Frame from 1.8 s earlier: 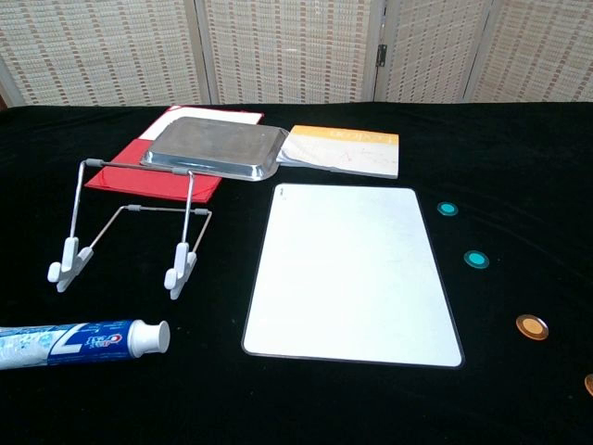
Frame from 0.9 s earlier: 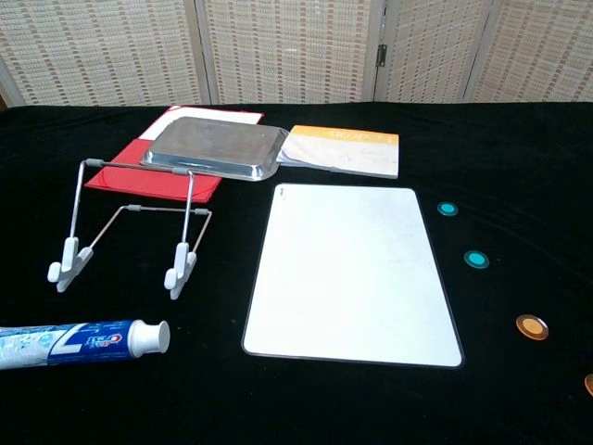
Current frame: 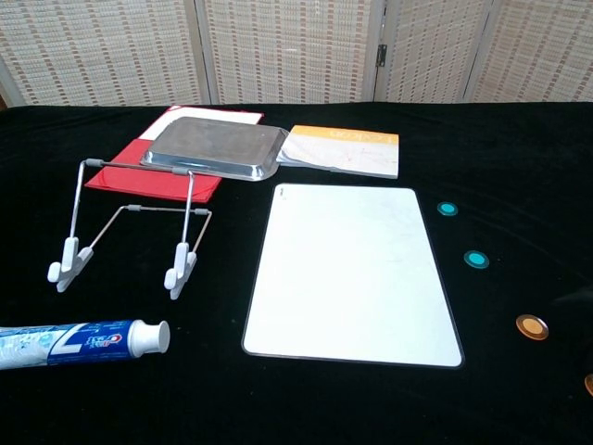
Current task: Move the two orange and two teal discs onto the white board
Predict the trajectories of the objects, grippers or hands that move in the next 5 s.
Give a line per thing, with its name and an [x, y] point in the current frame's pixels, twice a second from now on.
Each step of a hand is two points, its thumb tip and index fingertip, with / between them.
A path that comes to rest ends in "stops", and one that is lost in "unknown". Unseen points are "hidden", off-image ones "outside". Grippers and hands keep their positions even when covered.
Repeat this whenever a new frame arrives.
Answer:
orange disc: [591, 386] [591, 386] [590, 389] [517, 323] [425, 287] [350, 301] [345, 315] stops
orange disc: [532, 326] [532, 326] [532, 326] [532, 326] [532, 326] [532, 326] [532, 326] [532, 327] [532, 328] [464, 310] [404, 298]
right robot hand: [591, 400]/[584, 364] [591, 403]/[576, 372] [591, 404]/[575, 377] [527, 337]/[498, 313] [439, 298]/[406, 278] [391, 295]/[351, 266] [495, 312]/[450, 280] [555, 341]/[517, 313] [548, 342]/[515, 318] [478, 322]/[448, 301] [416, 309]/[388, 291]

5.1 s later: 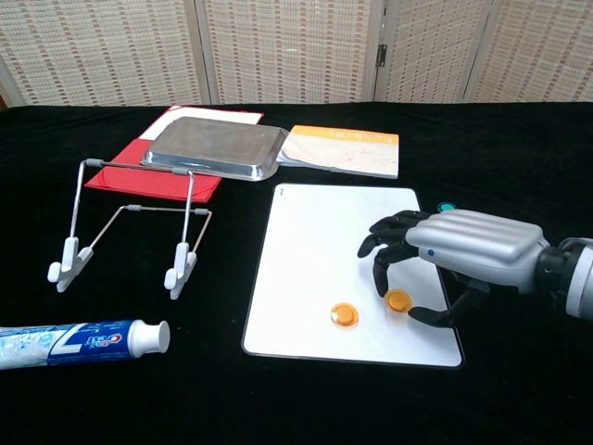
orange disc: [397, 300] [384, 309] [379, 315] stops
teal disc: hidden hidden hidden hidden [477, 260] [468, 256] [412, 246] [345, 255] [340, 257] stops
right robot hand: [410, 312]/[383, 294] [397, 320]/[369, 302] [407, 299]/[358, 260] [466, 284]/[429, 251] [496, 273]/[469, 248] [477, 268]/[455, 250] [420, 259]/[397, 242] [354, 265]/[330, 248] [353, 258]/[320, 229] [392, 232]/[359, 201] [455, 208]/[431, 184]

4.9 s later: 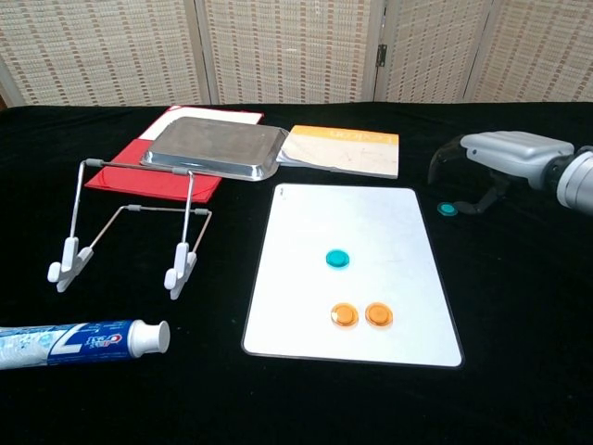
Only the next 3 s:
teal disc: [448, 209] [448, 209] [448, 209] [420, 214] [381, 236] [368, 248] [363, 255]
right robot hand: [455, 206]/[430, 182] [457, 216]/[435, 195] [455, 219]/[438, 202] [426, 224]/[409, 209] [388, 247]/[368, 232] [376, 260]/[354, 244] [374, 262]/[345, 239]

